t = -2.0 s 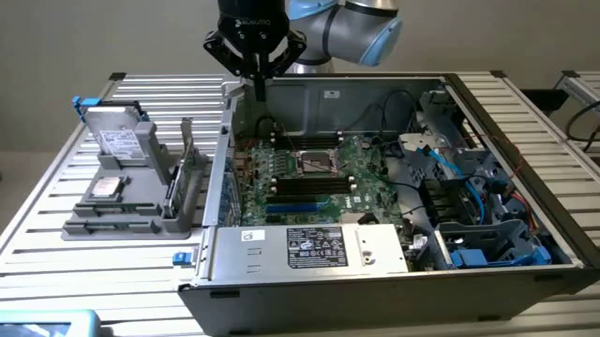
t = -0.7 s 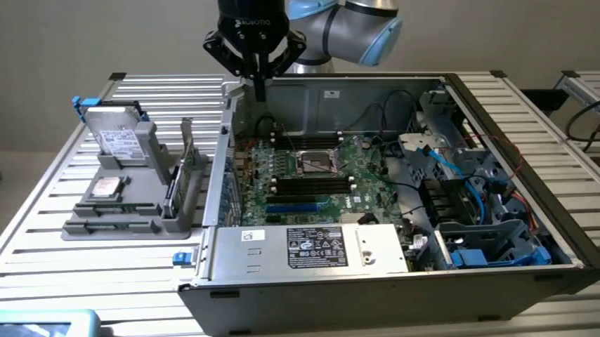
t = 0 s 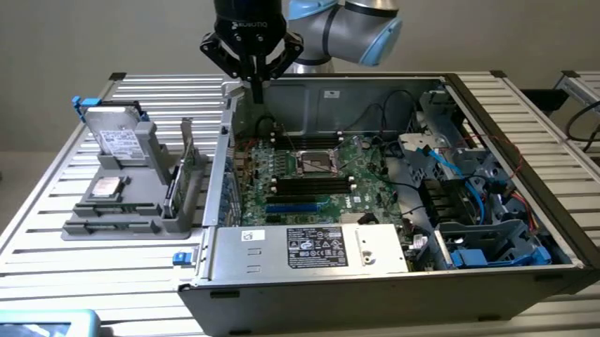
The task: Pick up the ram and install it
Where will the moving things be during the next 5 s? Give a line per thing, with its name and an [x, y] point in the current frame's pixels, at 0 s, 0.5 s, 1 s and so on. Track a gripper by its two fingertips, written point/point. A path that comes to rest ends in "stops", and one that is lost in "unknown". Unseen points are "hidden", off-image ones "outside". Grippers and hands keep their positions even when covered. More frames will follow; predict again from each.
gripper: [259, 100]/[259, 100] [247, 102]/[247, 102] [232, 102]/[231, 102] [218, 103]/[218, 103] [207, 107]/[207, 107] [195, 110]/[195, 110] [184, 115]/[184, 115] [175, 119]/[175, 119] [169, 123]/[169, 123] [159, 126]/[158, 126] [147, 130]/[147, 130]

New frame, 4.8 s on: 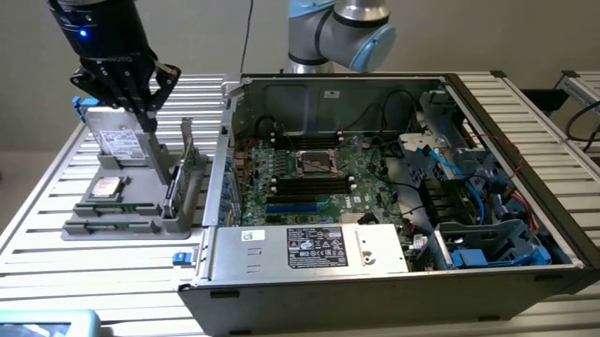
gripper: [152, 129]/[151, 129] [141, 132]/[140, 132] [132, 137]/[132, 137] [123, 142]/[123, 142] [114, 146]/[113, 146] [108, 150]/[107, 150] [101, 152]/[101, 152] [96, 153]/[96, 153] [92, 155]/[91, 155] [87, 156]/[87, 156] [86, 156]/[86, 156]

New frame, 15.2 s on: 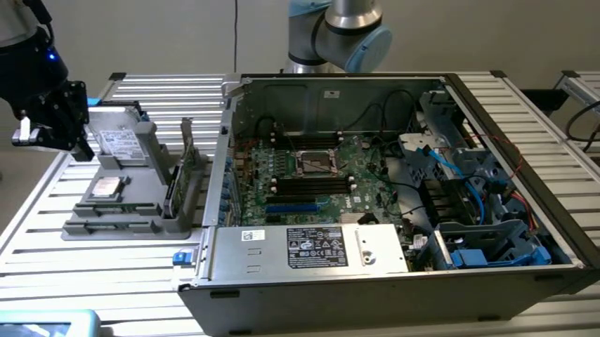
gripper: [85, 159]/[85, 159] [86, 158]/[85, 160] [88, 153]/[82, 165] [90, 154]/[81, 170] [91, 161]/[82, 178] [92, 169]/[83, 186] [96, 174]/[87, 191] [100, 179]/[91, 196] [102, 185]/[94, 202] [105, 189]/[97, 207] [108, 194]/[100, 211]

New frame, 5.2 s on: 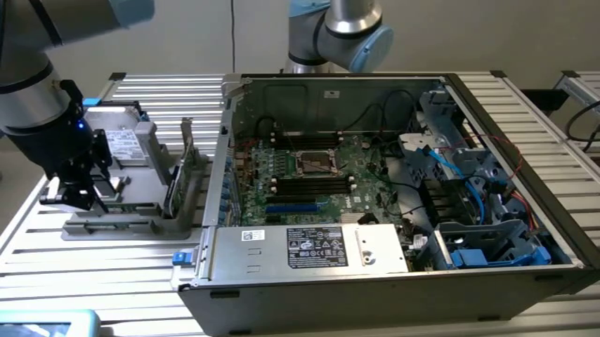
gripper: [109, 196]/[101, 213] [111, 201]/[103, 218] [114, 205]/[107, 222] [117, 209]/[109, 226] [119, 212]/[112, 229] [120, 214]/[113, 231] stops

